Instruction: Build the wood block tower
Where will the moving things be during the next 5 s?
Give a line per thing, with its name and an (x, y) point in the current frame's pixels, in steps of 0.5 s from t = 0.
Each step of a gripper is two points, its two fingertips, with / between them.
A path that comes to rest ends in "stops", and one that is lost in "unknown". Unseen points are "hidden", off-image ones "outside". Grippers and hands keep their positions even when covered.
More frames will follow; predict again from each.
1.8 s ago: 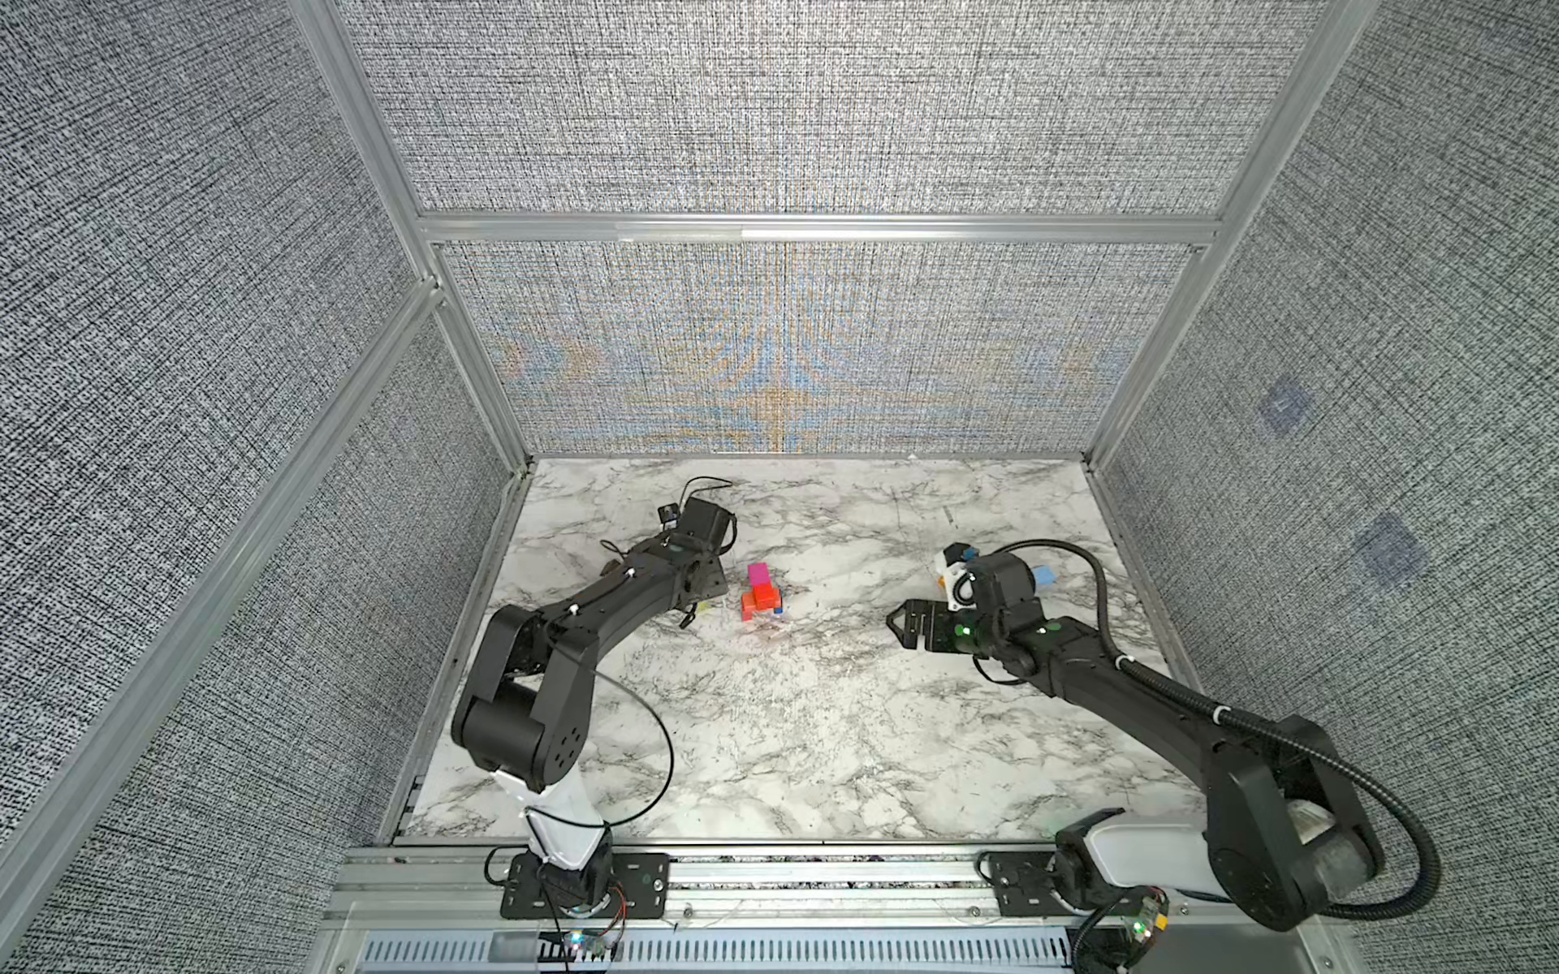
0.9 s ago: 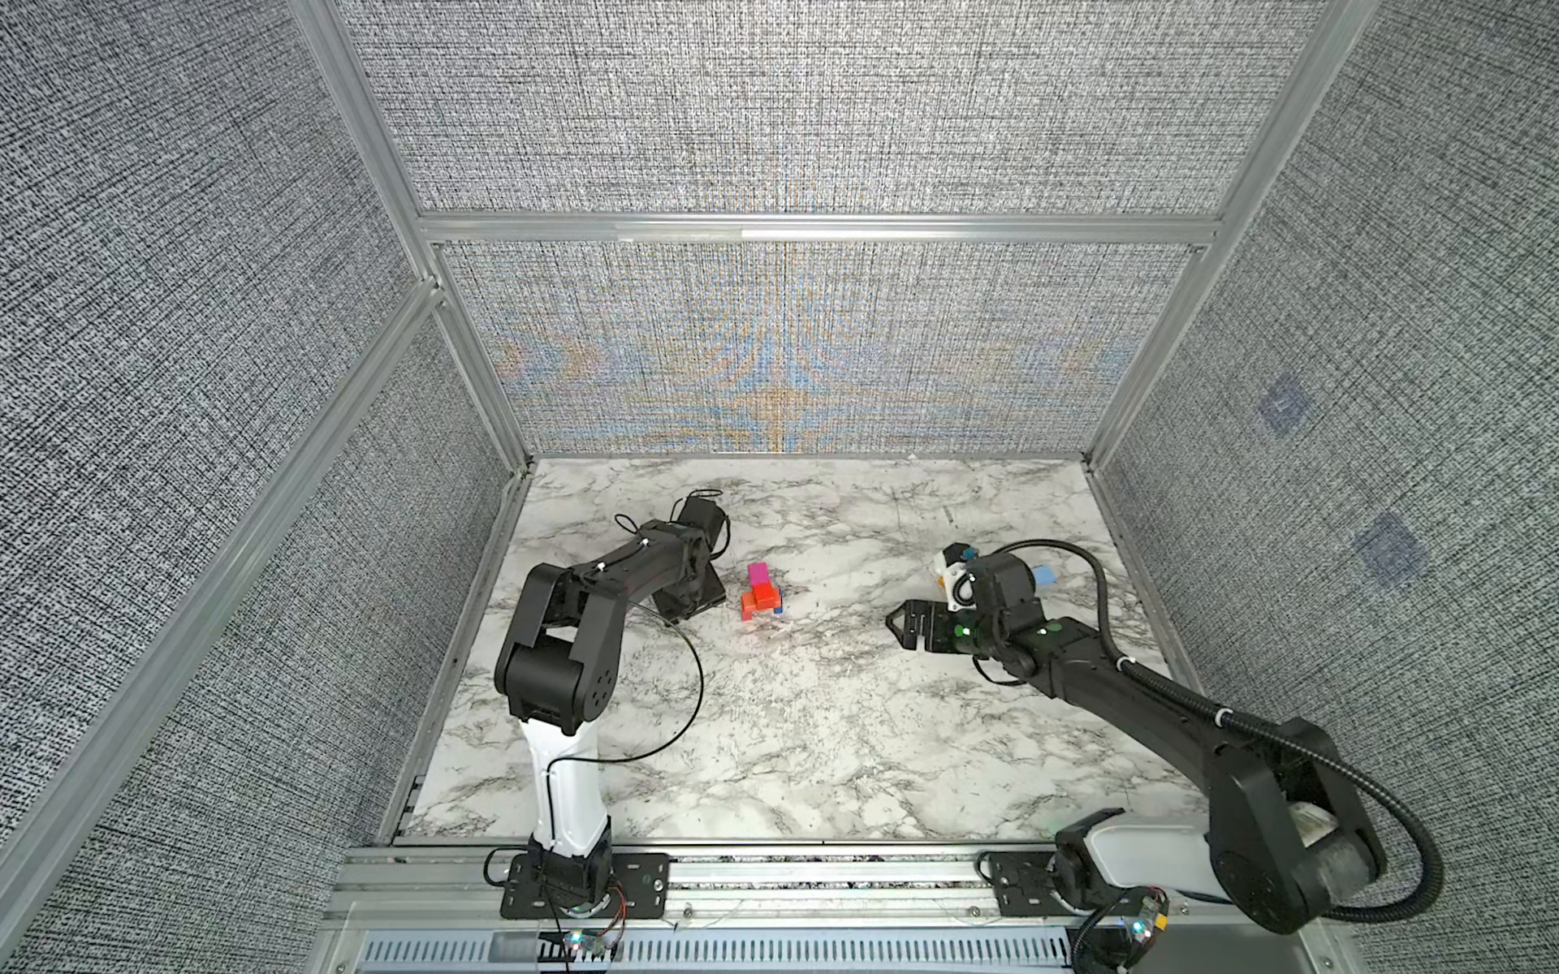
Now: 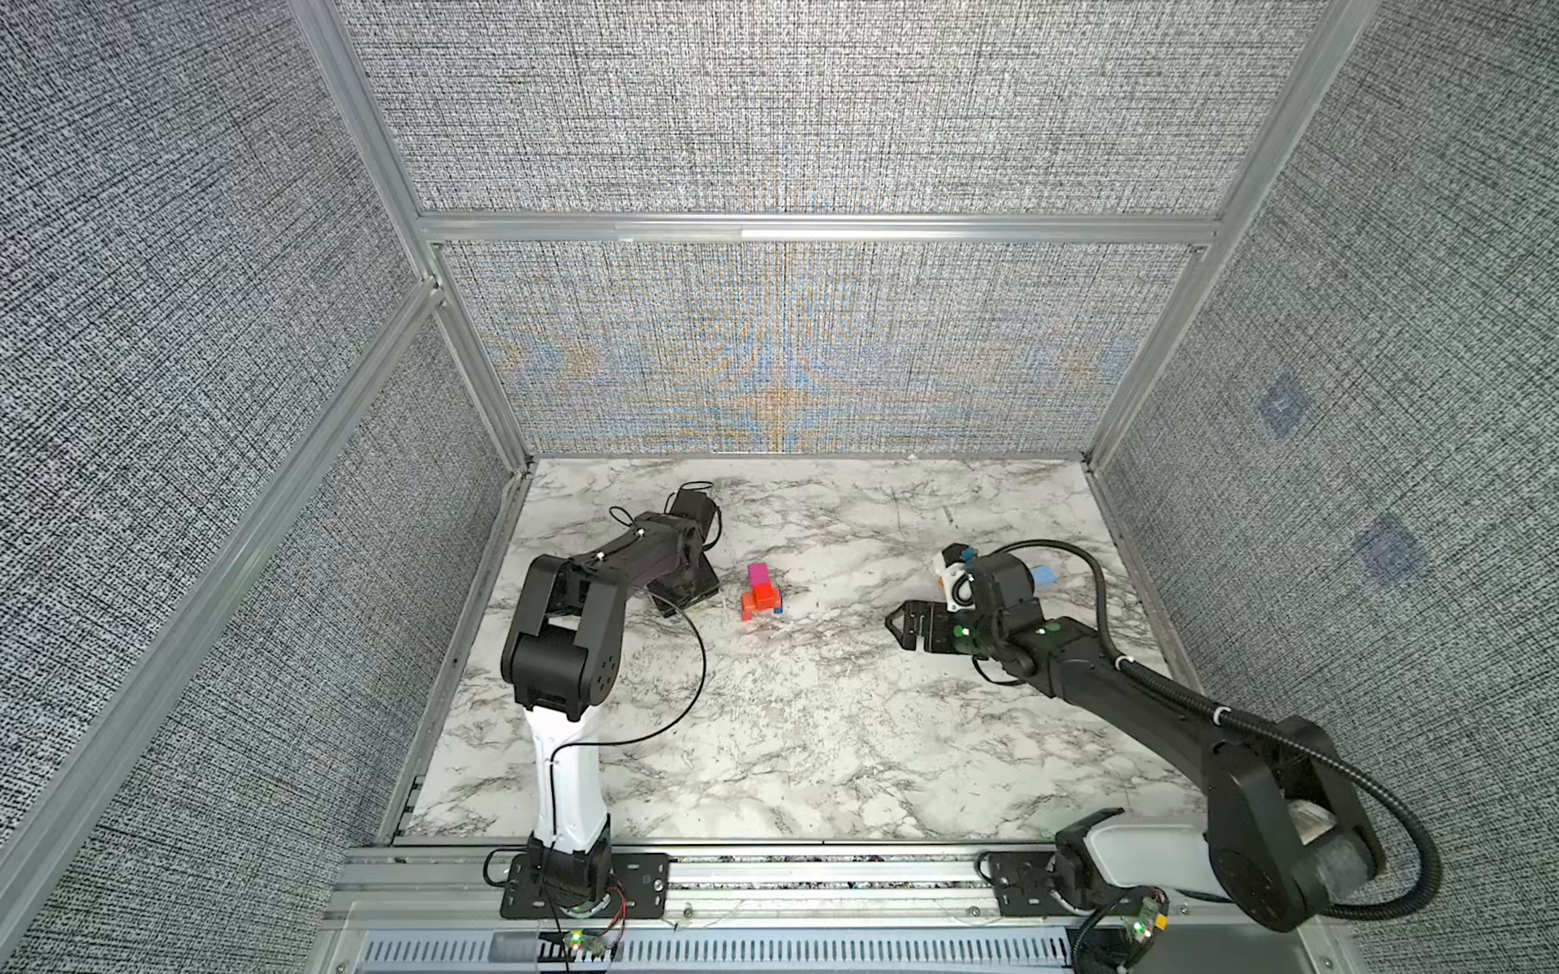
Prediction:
lime green block: (689, 606) (689, 606) (689, 606) (692, 606) hidden hidden hidden hidden (765, 590) stops
robot's left gripper: (673, 609)/(700, 596) (677, 597)/(694, 590) (673, 608)/(698, 598) (680, 608)/(697, 602) (685, 594)/(703, 589) (714, 570)/(733, 567) (742, 584)/(761, 582) (754, 587)/(772, 584) stops

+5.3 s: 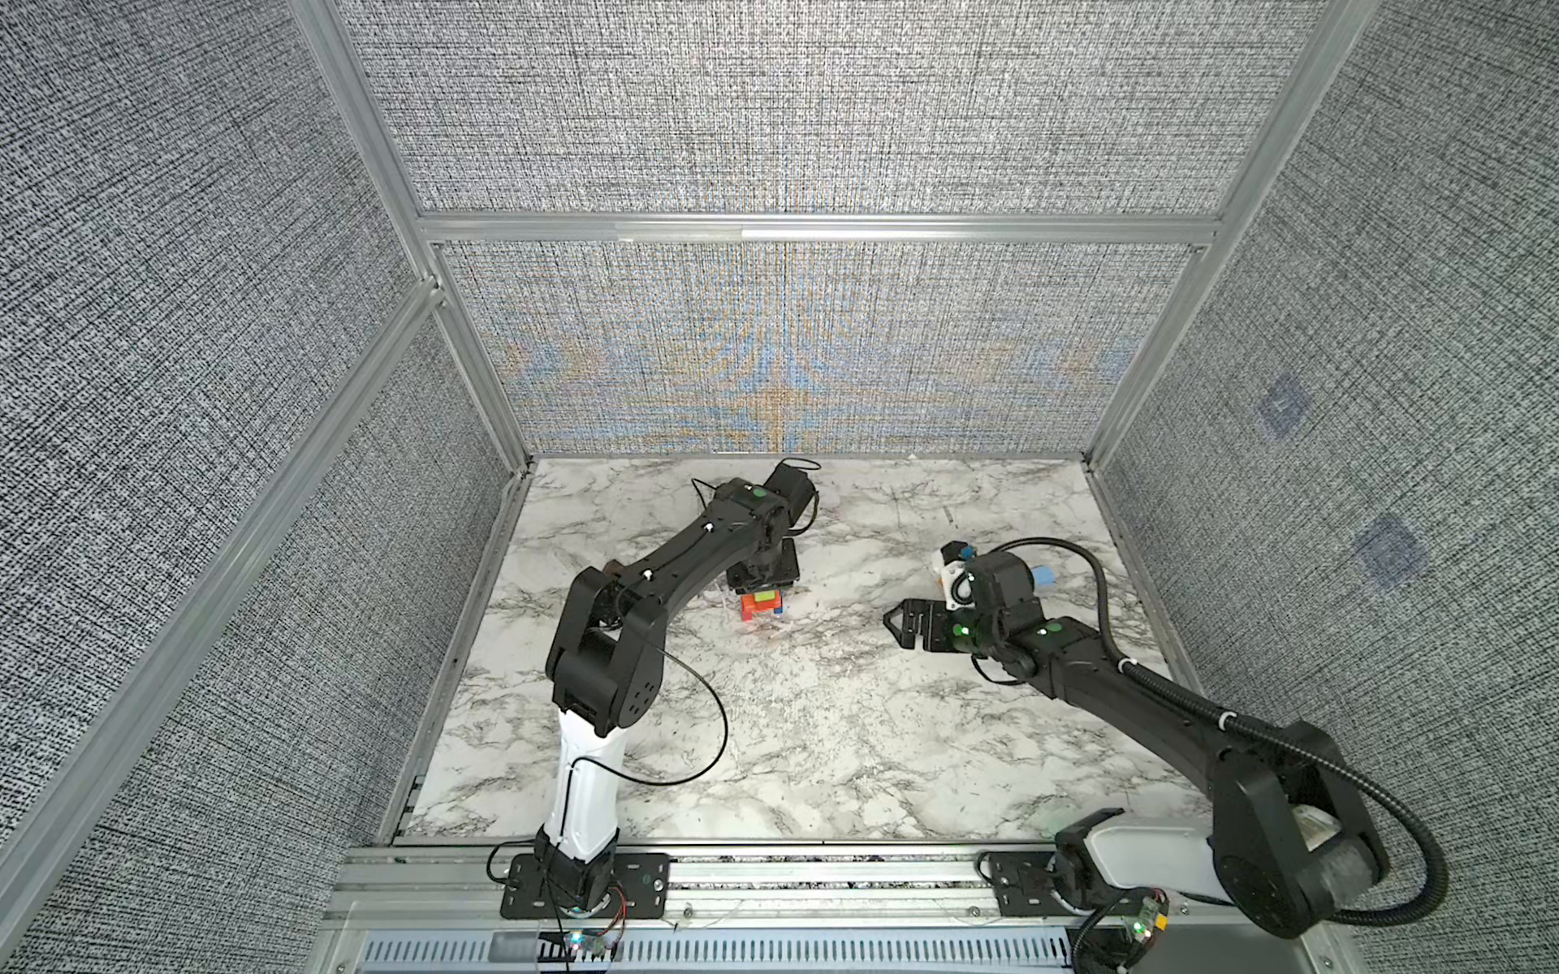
orange rectangular block: (952, 577) (952, 577) (952, 577) (952, 577) (952, 577) (952, 577) (945, 575) (938, 572) (884, 555) (837, 566) (794, 575)
robot's left gripper: (752, 587)/(776, 584) (740, 579)/(780, 573) (699, 574)/(765, 567) (665, 599)/(729, 587) (650, 629)/(712, 614) (657, 635)/(715, 616) (658, 634)/(715, 616) (659, 627)/(718, 608) (655, 646)/(715, 628) (635, 667)/(695, 645) (634, 674)/(692, 649)
robot's right gripper: (884, 620)/(933, 623) (886, 618)/(935, 621) (920, 595)/(975, 606) (939, 567)/(988, 580) (936, 569)/(978, 579) (930, 570)/(970, 578) (940, 575)/(955, 578) (928, 569)/(942, 571) (874, 554)/(888, 553) (814, 563)/(828, 561) (785, 572)/(799, 569)

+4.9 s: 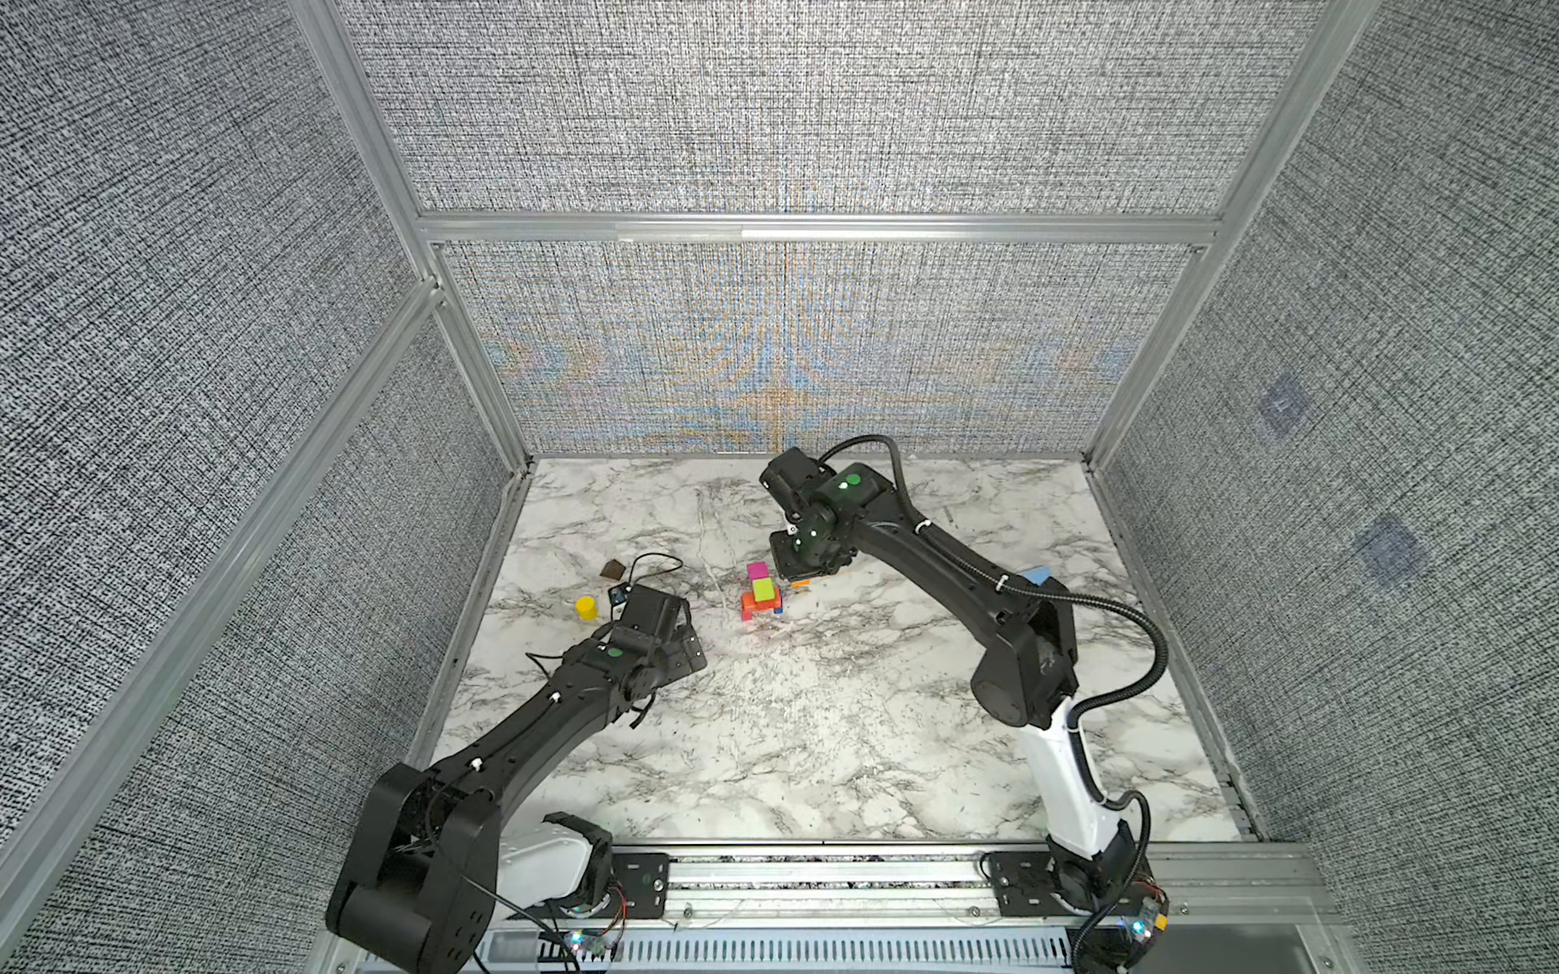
orange rectangular block: (799, 575) (775, 578) stops
robot's left gripper: (632, 674)/(690, 649) (638, 676)/(695, 650) (641, 674)/(698, 648) (643, 674)/(699, 648) (643, 674)/(699, 649) (642, 674)/(699, 648) (642, 666)/(700, 642) (635, 646)/(694, 624) (646, 597)/(704, 576) (643, 584)/(699, 561) (645, 588)/(698, 565)
robot's right gripper: (791, 570)/(804, 567) (763, 580)/(777, 577) (756, 580)/(770, 577) (757, 578)/(771, 575) (755, 580)/(771, 577) (752, 581)/(773, 577) (749, 572)/(782, 566) (827, 547)/(861, 547) (939, 538)/(978, 550) (999, 558)/(1037, 579) (1026, 569)/(1056, 589)

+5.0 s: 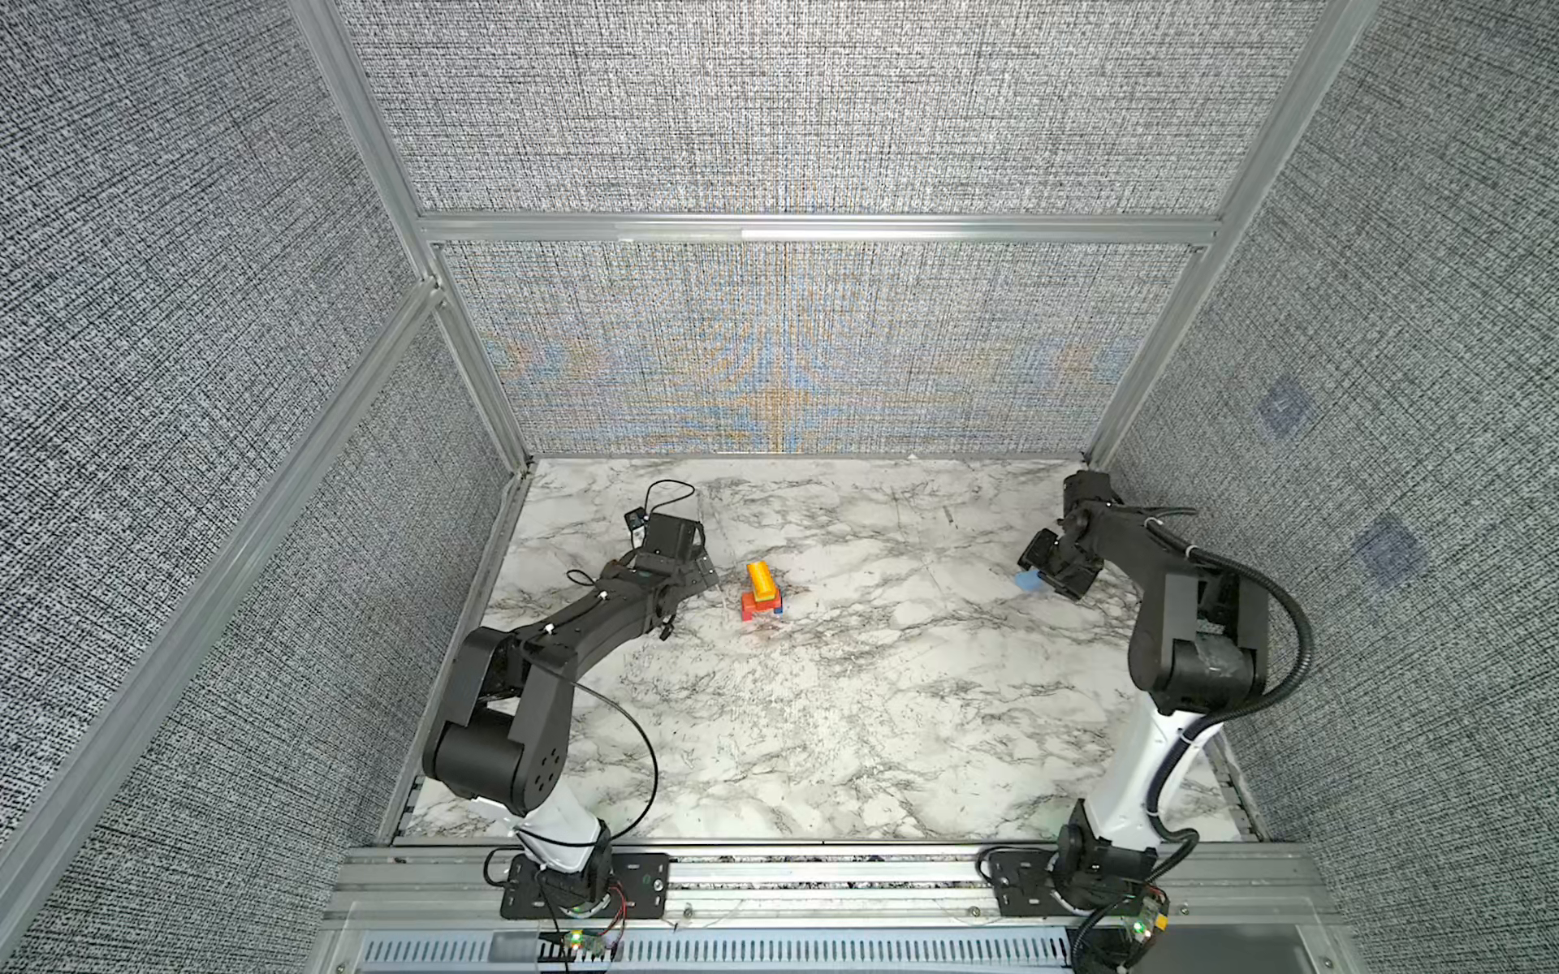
light blue rectangular block: (1035, 577) (1035, 577) (1036, 578) (1037, 580) (994, 563) (942, 543) (860, 533) (816, 562) (777, 568) (767, 568) (763, 570)
robot's left gripper: (645, 588)/(698, 565) (648, 591)/(699, 566) (652, 591)/(702, 566) (652, 591)/(702, 566) (644, 591)/(697, 564) (619, 613)/(677, 585) (603, 635)/(665, 608) (602, 656)/(662, 627) (606, 667)/(663, 637) (616, 663)/(671, 633) (620, 659)/(675, 630)
robot's right gripper: (1026, 569)/(1056, 589) (1026, 566)/(1056, 585) (1017, 569)/(1048, 589) (1024, 577)/(1036, 584) (1010, 577)/(1023, 584) (940, 542)/(955, 545) (849, 535)/(865, 534) (806, 564)/(821, 561) (768, 571)/(783, 567) (754, 574)/(769, 571) (752, 574)/(767, 571)

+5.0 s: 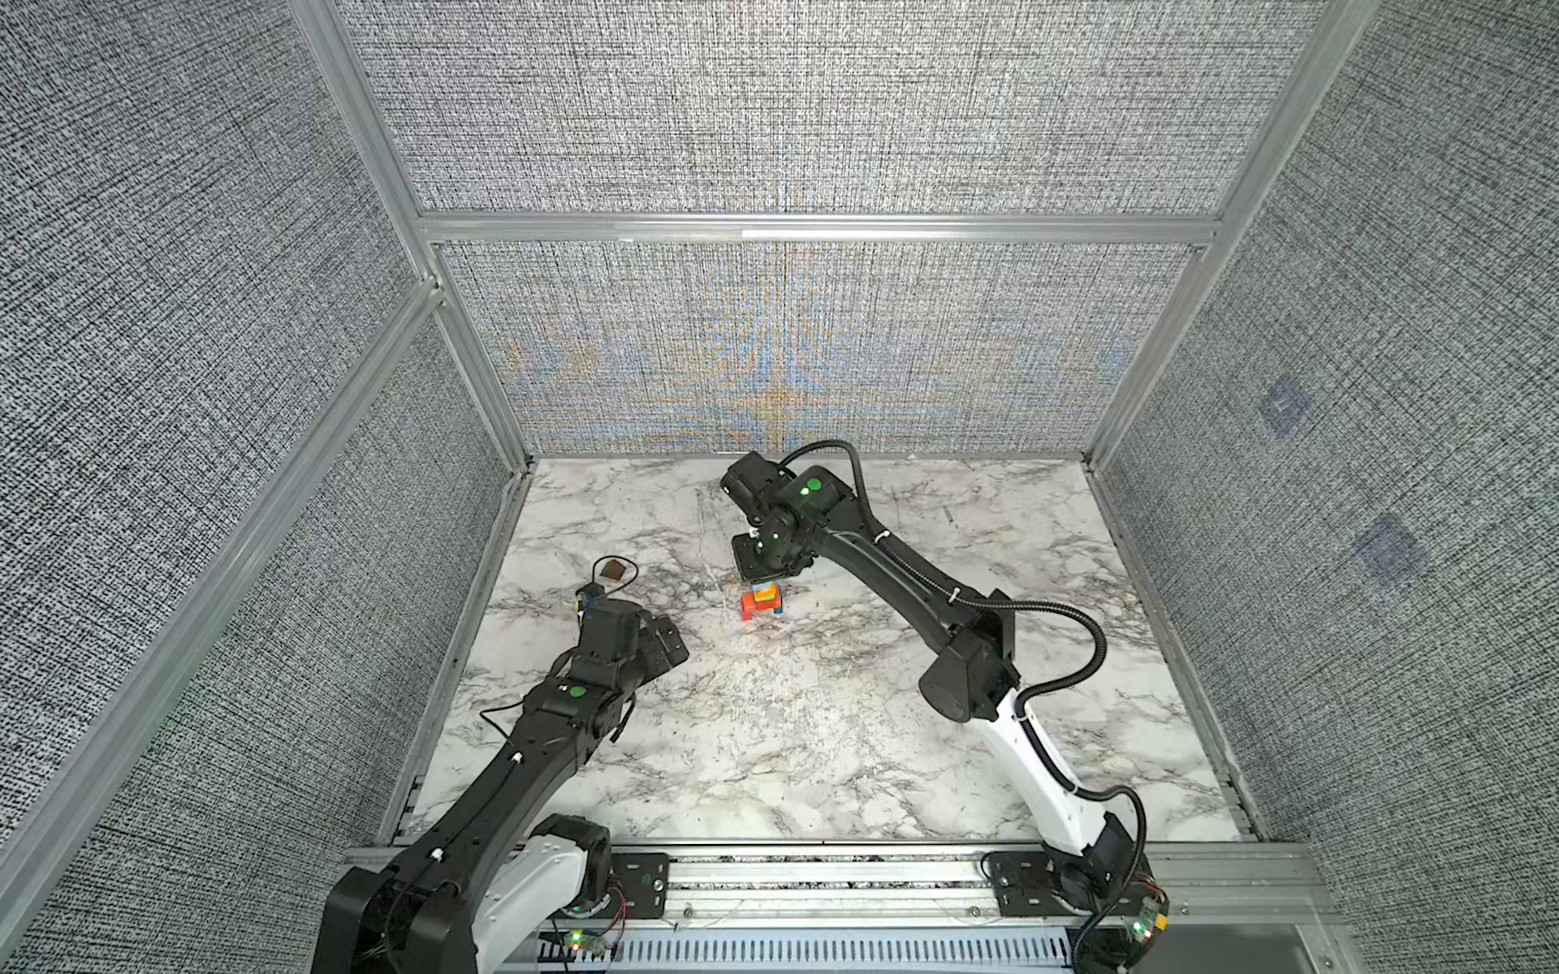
robot's left gripper: (620, 659)/(675, 630) (620, 659)/(675, 630) (620, 660)/(675, 631) (620, 659)/(675, 630) (620, 660)/(675, 632) (620, 656)/(675, 628) (620, 643)/(676, 615) (594, 625)/(648, 599) (563, 627)/(616, 599) stops
robot's right gripper: (752, 574)/(767, 571) (755, 572)/(770, 569) (755, 575)/(770, 572) (755, 576)/(769, 572) (754, 576)/(771, 572) (751, 576)/(774, 571) (761, 567)/(797, 556) (831, 571)/(875, 557) (864, 586)/(914, 586) (856, 577)/(899, 582) (851, 578)/(892, 584)

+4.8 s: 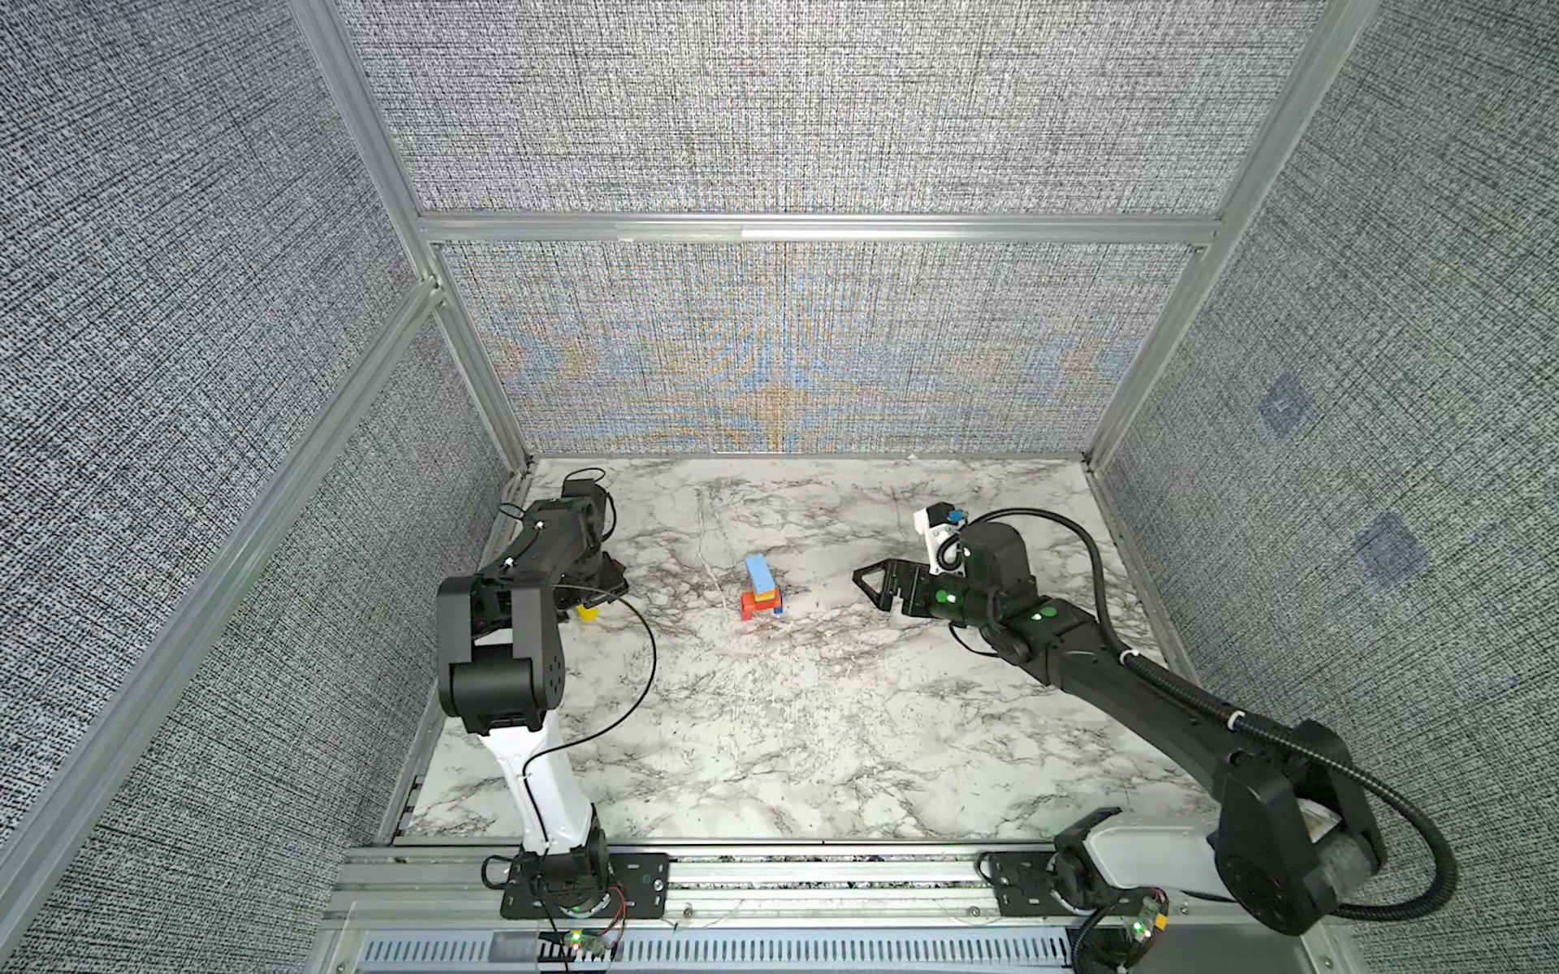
small yellow block: (587, 609) (587, 609) (588, 610) (589, 610) (587, 600) hidden hidden (755, 558) stops
robot's left gripper: (566, 620)/(608, 601) (567, 614)/(601, 598) (574, 613)/(602, 600) (578, 618)/(600, 608) (578, 605)/(595, 597) (616, 558)/(635, 551) (687, 543)/(708, 541) (737, 553)/(758, 554) (749, 557)/(770, 557) (750, 560)/(770, 561) (747, 571)/(767, 572)

